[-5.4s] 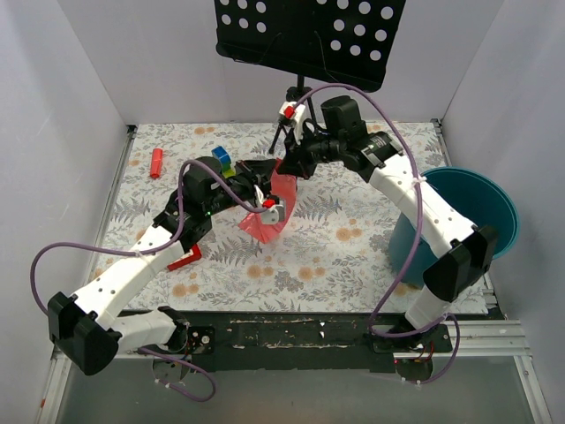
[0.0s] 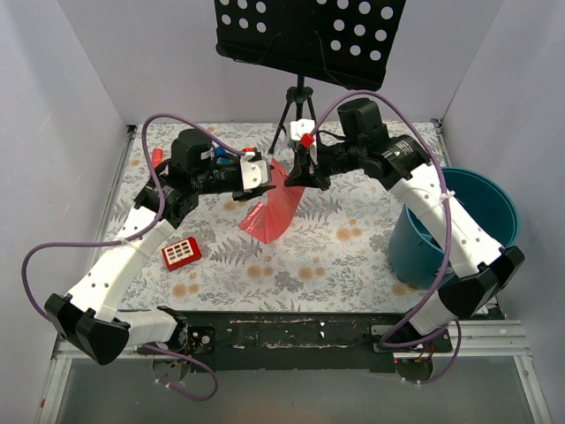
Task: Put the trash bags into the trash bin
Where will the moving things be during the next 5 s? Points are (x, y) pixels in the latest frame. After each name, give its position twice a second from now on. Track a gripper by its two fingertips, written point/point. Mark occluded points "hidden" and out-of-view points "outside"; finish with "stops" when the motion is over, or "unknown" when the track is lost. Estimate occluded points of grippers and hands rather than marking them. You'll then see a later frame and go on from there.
robot's left gripper: (274, 169)/(276, 185) (274, 156)/(276, 175) (280, 169)/(280, 171) (275, 161)/(275, 163) (275, 163)/(275, 164) (274, 163)/(274, 164) (278, 158)/(278, 160) (284, 159)/(284, 160) (278, 153)/(278, 155) stops
robot's right gripper: (284, 183)/(284, 183) (284, 185)/(284, 185) (282, 183)/(282, 183) (268, 175)/(268, 175) (270, 170)/(270, 170) (269, 173)/(269, 173) (270, 174)/(270, 174) (277, 161)/(277, 161) (278, 160)/(278, 160) (275, 164)/(275, 164) (272, 165)/(272, 165)

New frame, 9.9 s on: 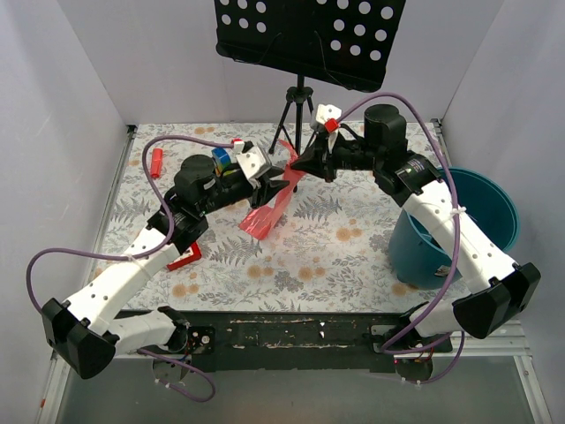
red plastic trash bag: (272, 201) (272, 202) (273, 204) (273, 211) (273, 212) stops
robot's left gripper: (284, 171)/(290, 181) (284, 157)/(291, 167) (287, 158)/(293, 168) (290, 159)/(294, 167) (291, 161)/(294, 175) (295, 170)/(295, 172) (284, 174)/(284, 176) (284, 170)/(286, 185) (290, 171)/(290, 180) (293, 171)/(292, 176) (291, 176)/(291, 178)
robot's right gripper: (290, 165)/(290, 165) (287, 169)/(287, 169) (288, 169)/(288, 169) (286, 180)/(286, 180) (287, 178)/(287, 178) (288, 177)/(288, 177) (287, 182)/(287, 182) stops

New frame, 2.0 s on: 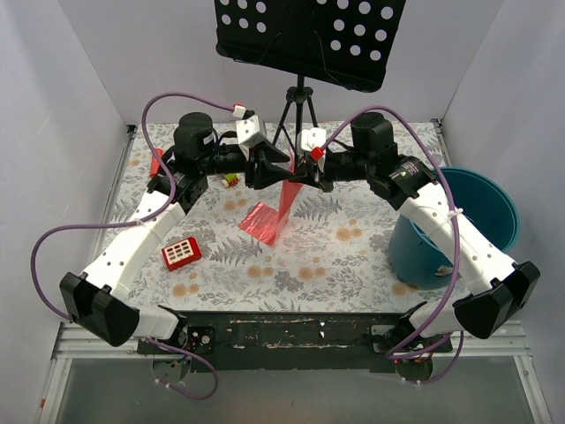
robot's left gripper: (290, 160)/(294, 174) (296, 169)/(296, 172) (285, 174)/(285, 176) (283, 171)/(285, 185) (290, 171)/(290, 180) (293, 171)/(292, 177) (291, 176)/(291, 178) (291, 175)/(290, 187) (292, 178)/(292, 182) (290, 180)/(290, 185) (288, 178)/(287, 185)

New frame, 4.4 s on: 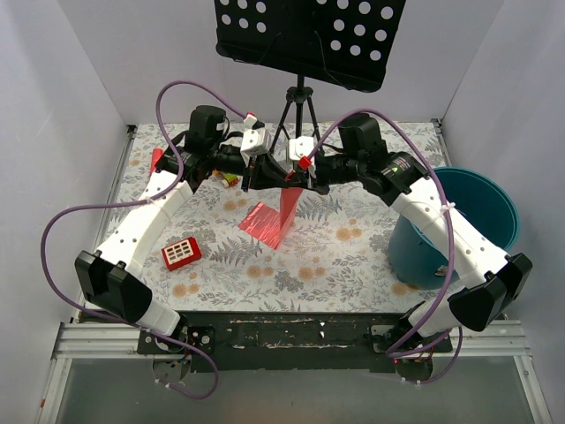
robot's left gripper: (290, 180)/(290, 184) (289, 179)/(288, 187) (287, 178)/(286, 180) (287, 175)/(286, 186) (288, 180)/(287, 182) (279, 182)/(279, 183) (277, 177)/(277, 179) (279, 174)/(279, 175) (277, 169)/(277, 170) (274, 169)/(276, 175) (284, 168)/(285, 177)
robot's right gripper: (284, 184)/(284, 184) (283, 186)/(283, 186) (283, 187)/(283, 187) (283, 188)/(283, 188) (284, 186)/(284, 185) (292, 193)/(294, 179) (289, 177)/(290, 171) (276, 179)/(277, 172) (277, 174)/(277, 174) (286, 172)/(286, 172) (282, 178)/(282, 178)

